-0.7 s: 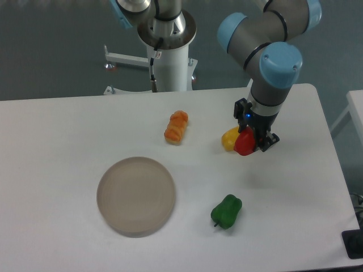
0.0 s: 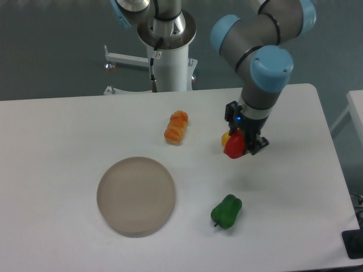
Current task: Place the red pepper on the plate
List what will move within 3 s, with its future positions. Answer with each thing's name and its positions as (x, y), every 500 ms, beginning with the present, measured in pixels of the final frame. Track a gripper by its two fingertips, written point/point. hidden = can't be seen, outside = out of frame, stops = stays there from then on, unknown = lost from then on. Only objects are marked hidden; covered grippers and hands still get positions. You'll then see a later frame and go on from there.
red pepper: (236, 144) (189, 158) (139, 184) (126, 191) stops
gripper: (243, 146)/(238, 141) (187, 159)/(184, 154) (145, 186)/(139, 180) (139, 197)/(123, 178) (148, 193)/(128, 172) (202, 164)/(180, 142) (247, 149)/(229, 124)

